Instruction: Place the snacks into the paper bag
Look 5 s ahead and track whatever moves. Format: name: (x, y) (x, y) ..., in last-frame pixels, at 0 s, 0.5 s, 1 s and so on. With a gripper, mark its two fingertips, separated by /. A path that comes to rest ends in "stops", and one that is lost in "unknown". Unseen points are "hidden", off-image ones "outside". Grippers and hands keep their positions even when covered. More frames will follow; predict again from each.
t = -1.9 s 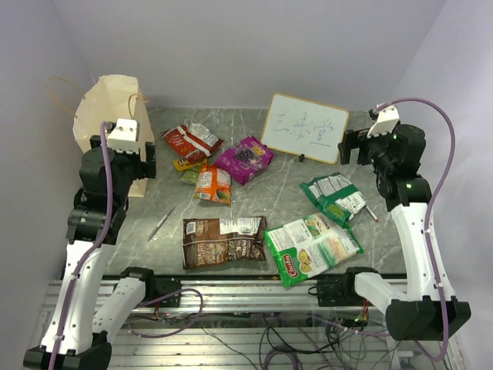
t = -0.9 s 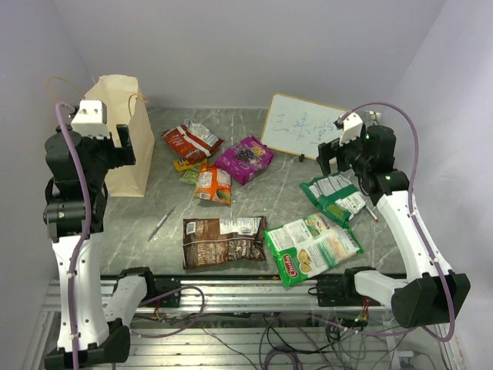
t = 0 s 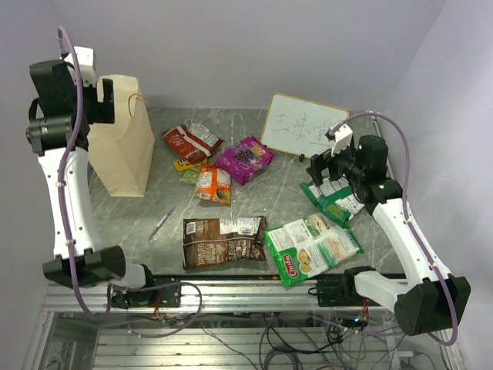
beige paper bag: (117, 136) (117, 136) (117, 136) (117, 136) (118, 137) (124, 140) (134, 150) (141, 156) (150, 159) (156, 160) (156, 159)
robot's left gripper: (67, 107)/(105, 109) (61, 107)/(95, 114) (63, 105)/(93, 113) (72, 105)/(98, 112) (86, 115)/(98, 119) (99, 122)/(100, 122) (115, 133)/(115, 133) (129, 151)/(130, 151) (140, 149)/(141, 149) (145, 152)/(146, 153) (142, 146)/(144, 146)
robot's right gripper: (307, 169)/(329, 154) (304, 172)/(326, 158) (306, 175)/(327, 162) (310, 175)/(331, 163) (310, 176)/(331, 163) (310, 176)/(330, 163) (308, 181)/(327, 167) (289, 198)/(302, 178) (259, 224)/(266, 205) (260, 227)/(267, 214) (258, 226)/(260, 224)

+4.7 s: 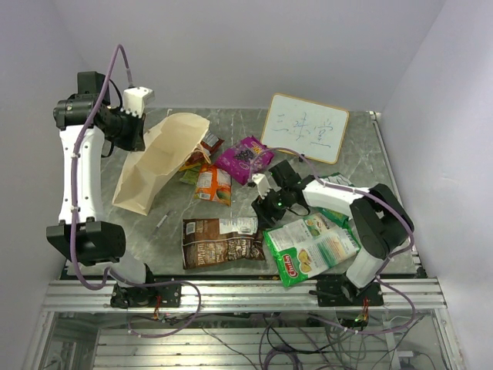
brown snack bag: (223, 242) (218, 242) (222, 237) (225, 234) (225, 234) (224, 233) (222, 233) (222, 230) (237, 212) (258, 187) (259, 134)
robot's left gripper: (144, 149)/(145, 149) (141, 145)/(143, 146) (141, 142)/(143, 142) (146, 142)/(147, 142) (146, 141)/(147, 142) (146, 141)/(147, 142) (146, 142)/(147, 142) (146, 142)/(148, 142) (147, 141)/(147, 141) (146, 138)/(147, 138) (150, 140)/(151, 140)
robot's right gripper: (259, 228)/(264, 219) (256, 218)/(256, 218) (256, 206)/(256, 206) (268, 202)/(272, 199) (262, 221)/(268, 218) (259, 226)/(262, 225) (254, 230)/(257, 228) (254, 222)/(254, 222) (259, 197)/(259, 197) (262, 169)/(262, 169) (264, 107)/(264, 107)

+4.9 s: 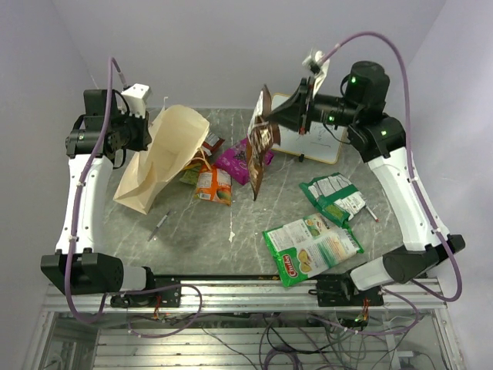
brown snack bag: (261, 139) (234, 102) (205, 100) (198, 95) (207, 101) (215, 106) (204, 111) (192, 116) (181, 123) (182, 138) (185, 151)
robot's right gripper: (265, 116)/(265, 116) (233, 68)/(233, 68) (201, 68)/(201, 68) (196, 58)/(196, 58) (207, 63)/(207, 63) (213, 68)/(213, 68) (211, 58)/(211, 58) (188, 69)/(188, 69) (178, 83)/(178, 83) (180, 108)/(180, 108) (193, 122)/(193, 122)

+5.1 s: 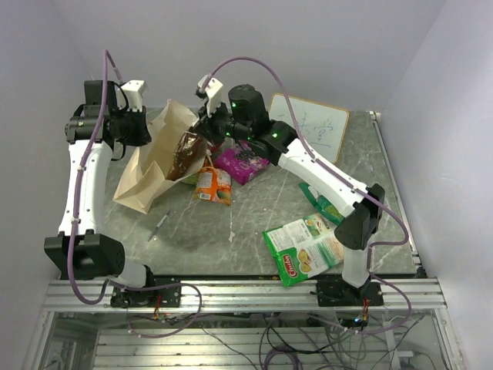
brown snack bag: (186, 155) (183, 159) (181, 164) (183, 164) (184, 162) (185, 162) (186, 163) stops
dark green snack bag: (334, 198) (334, 198) (334, 198) (334, 198) (334, 198) (334, 198) (334, 198) (335, 198) hidden (330, 142) (285, 120)
robot's right gripper: (194, 129)/(194, 129) (192, 136)/(192, 136) (186, 148)/(188, 146) (205, 141)/(214, 127) (282, 165)/(293, 151) (308, 198)/(319, 183) (313, 211)/(326, 192) (320, 199)/(325, 192) (338, 177)/(338, 177) (339, 129)/(339, 129) (297, 100)/(297, 100)

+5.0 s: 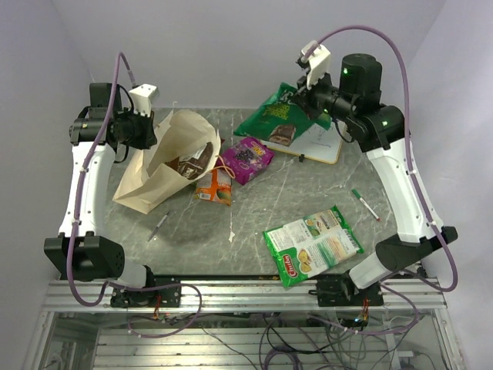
dark green snack bag: (280, 118) (220, 127) (198, 133) (194, 129) (193, 127) (183, 139) (184, 154) (185, 160) (185, 162) (185, 159) (185, 158)
robot's right gripper: (291, 97)/(291, 97) (225, 102)/(225, 102) (202, 106)/(202, 106) (200, 95)/(200, 95) (198, 95)/(198, 95) (183, 111)/(183, 111) (181, 140)/(181, 140) (190, 154)/(190, 154) (194, 162)/(193, 156) (199, 165)/(199, 155) (193, 149)/(195, 139)

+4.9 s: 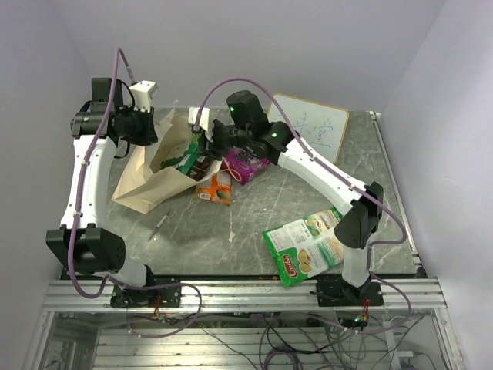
robot's right gripper: (196, 153)/(197, 143) (187, 153)/(189, 146) (195, 166)/(197, 160) (204, 153)/(210, 137) (277, 171)/(288, 155) (276, 239)/(276, 220) (269, 249)/(266, 231) (267, 248)/(264, 234) (266, 238)/(266, 238) (276, 214)/(276, 214) (284, 245)/(284, 242)

